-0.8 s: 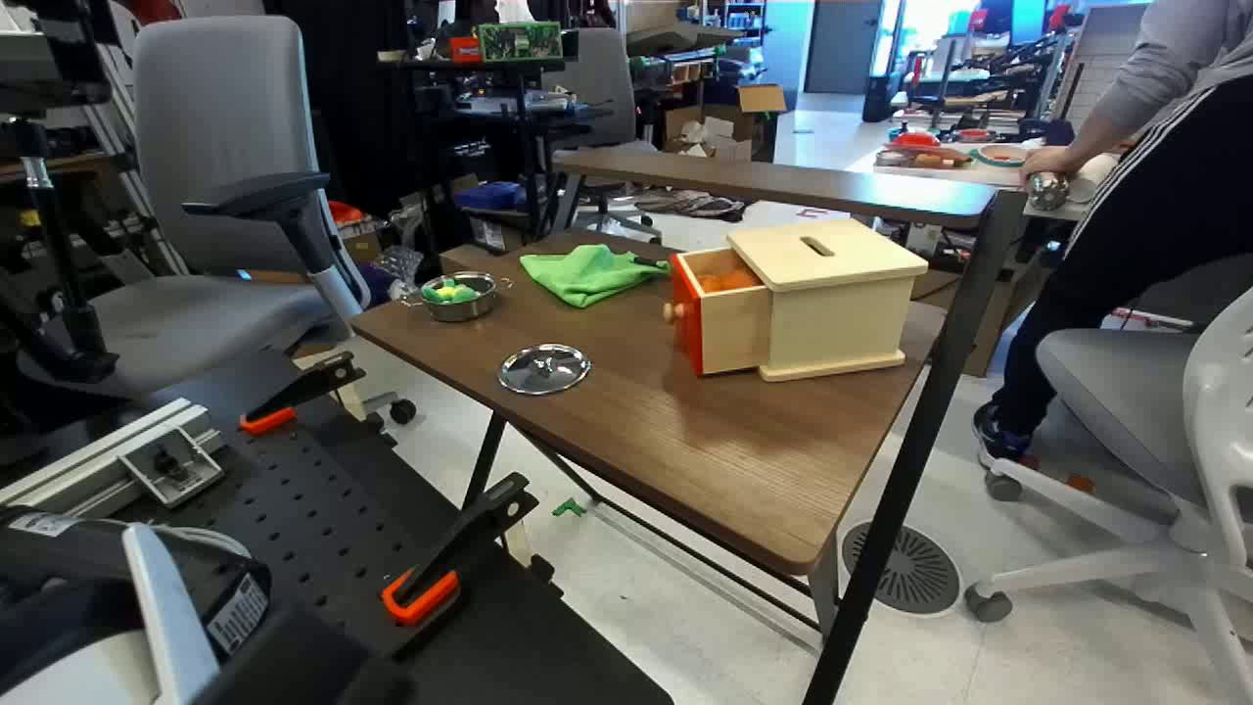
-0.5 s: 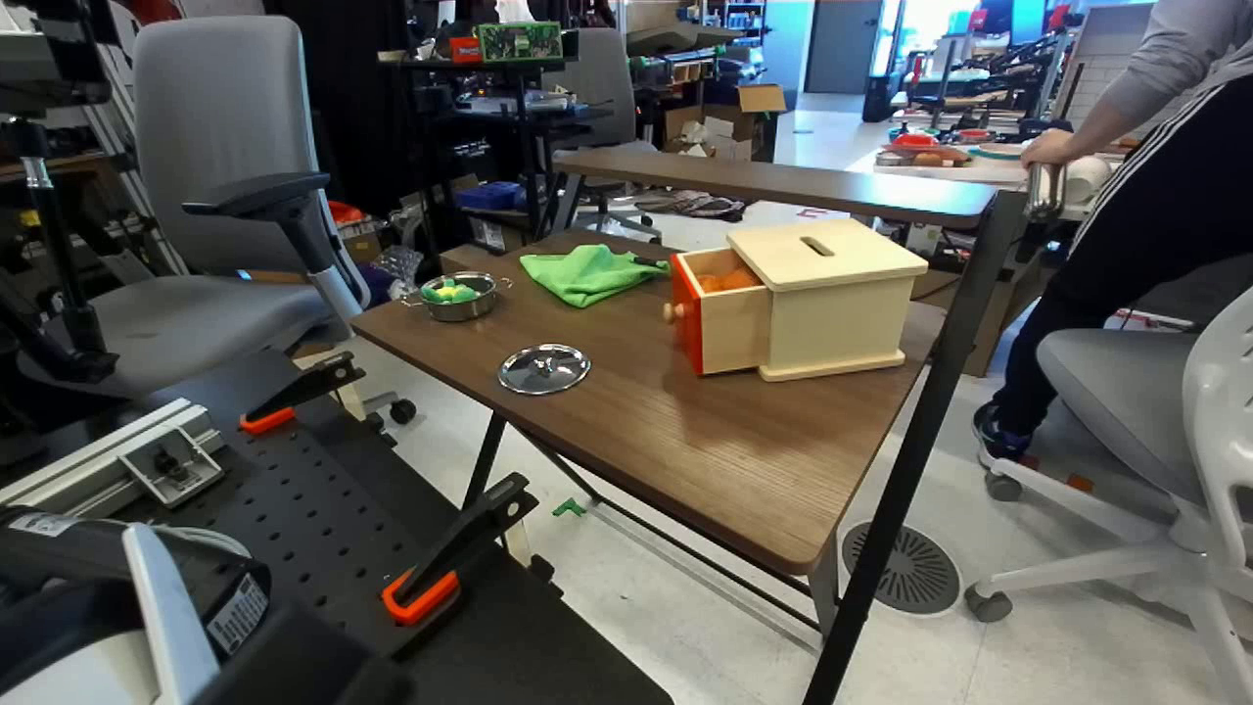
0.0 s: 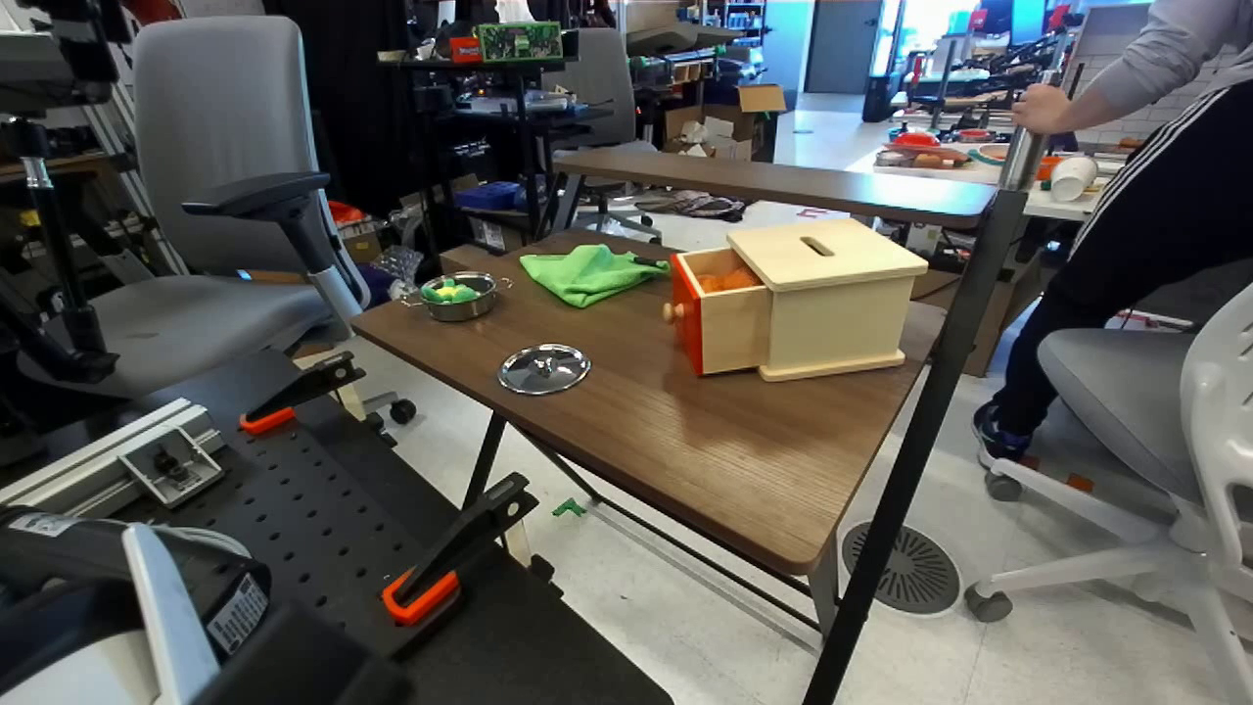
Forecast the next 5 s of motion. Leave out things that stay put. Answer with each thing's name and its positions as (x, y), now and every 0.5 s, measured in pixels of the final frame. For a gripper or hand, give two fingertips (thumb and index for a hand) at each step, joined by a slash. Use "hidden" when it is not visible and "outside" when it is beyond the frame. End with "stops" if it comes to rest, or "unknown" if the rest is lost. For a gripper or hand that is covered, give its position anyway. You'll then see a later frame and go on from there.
human hand: (1026, 106)/(1014, 110) (1011, 98)/(996, 113) (1061, 104)/(1055, 92) (1056, 155)/(1057, 168) (1060, 155)/(1059, 168) (1063, 152)/(1061, 165) (1067, 139)/(1060, 142) outside outside outside outside
gripper: (94, 72)/(110, 37) (197, 35)/outside (272, 22)/outside (375, 35)/outside (439, 96)/(436, 72) (455, 128)/(448, 108) (482, 182)/(473, 162) (501, 227)/(493, 210) (519, 235)/(511, 221) (526, 252)/(516, 240) (521, 263)/(510, 250)

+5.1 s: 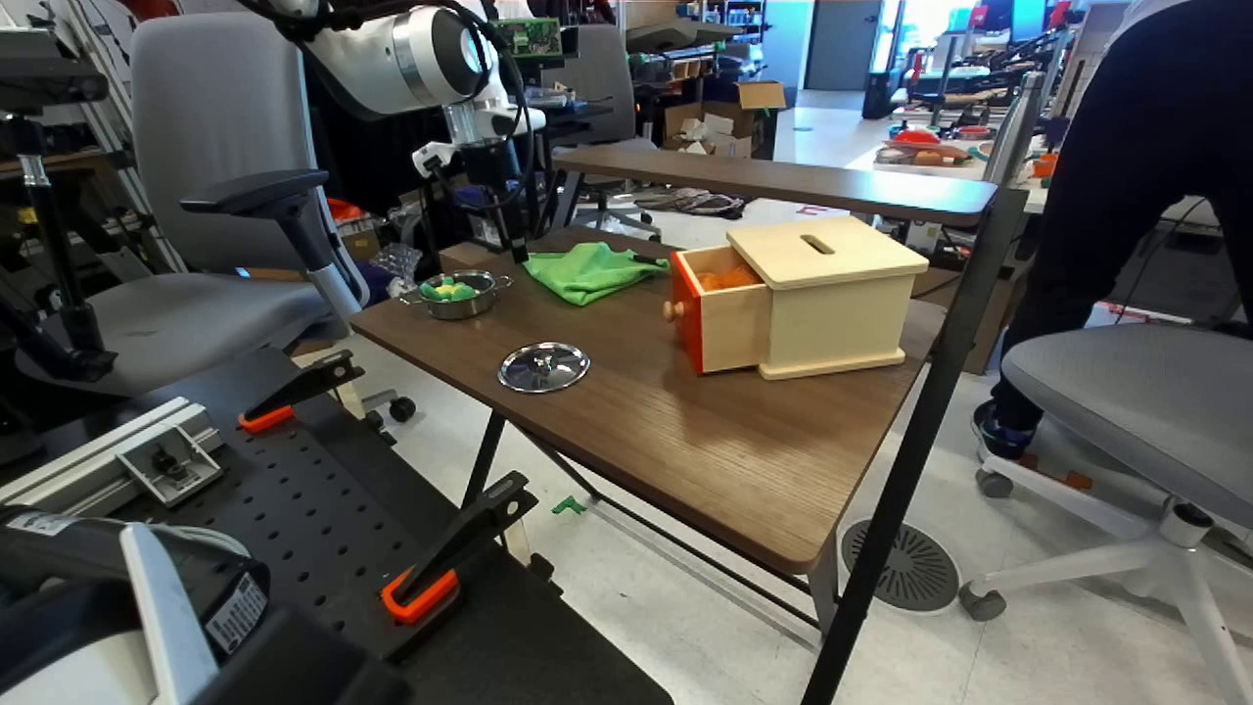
green cloth: (589, 272) (589, 272) (587, 271) (584, 269) (565, 265) (540, 250) (543, 247) (549, 251) (552, 258) stops
grey office chair with white frame: (1149, 468) (1149, 468) (1149, 468) (1149, 468) (1149, 468) (1149, 468) (1165, 486) (1172, 499) (1174, 510) (1177, 520) (1178, 521)
human hand: outside outside outside outside outside (1120, 90)/(1110, 98) (1114, 162)/(1100, 161) outside outside outside outside
gripper: (523, 260)/(512, 248) (536, 250)/(525, 240) (539, 265)/(531, 258) (531, 261)/(529, 260) (511, 254)/(511, 254) (492, 214)/(492, 214) (515, 198)/(515, 198) (534, 228)/(534, 228) (543, 266)/(543, 265) (547, 286)/(545, 282) (547, 283)/(540, 269)

